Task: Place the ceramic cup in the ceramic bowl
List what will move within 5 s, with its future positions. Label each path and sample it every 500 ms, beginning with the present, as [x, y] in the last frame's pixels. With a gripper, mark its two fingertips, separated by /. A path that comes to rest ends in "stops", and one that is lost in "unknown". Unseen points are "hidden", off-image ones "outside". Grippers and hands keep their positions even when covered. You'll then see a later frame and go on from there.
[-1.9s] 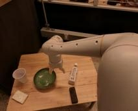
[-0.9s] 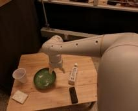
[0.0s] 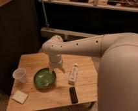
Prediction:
robot's right gripper: [51, 72]/[64, 71] [51, 71]/[64, 70] [51, 69]/[64, 68] [52, 66]/[64, 67] [51, 65]/[64, 65] [49, 63]/[62, 63] [44, 61]/[57, 61] [40, 60]/[54, 60] [39, 59]/[52, 59] [34, 58]/[47, 57] [26, 60]/[41, 58]

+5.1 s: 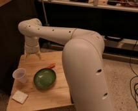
robot's right gripper: [26, 60]/[40, 58] [22, 63]/[36, 61] [21, 66]/[36, 63] [20, 67]/[35, 63] [18, 69]/[32, 64] [17, 70]/[31, 66] [19, 71]/[33, 67] [18, 72]/[32, 67] [16, 72]/[30, 68] [17, 73]/[31, 69] [19, 74]/[31, 70]

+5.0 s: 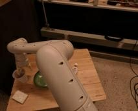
translucent plastic cup: [20, 75] [20, 75] [22, 74] [24, 73] [27, 71] [33, 71] [37, 71] [40, 72] [40, 73] [41, 74] [41, 74]
robot's right gripper: [19, 74]/[31, 70] [22, 74]/[30, 71] [25, 73]/[27, 73] [27, 70]/[29, 70] [33, 67]/[34, 66] [37, 69]/[38, 69] [41, 69]/[43, 68] [44, 70]/[45, 70] [43, 71]/[48, 70] [39, 73]/[51, 70] [37, 73]/[53, 69]

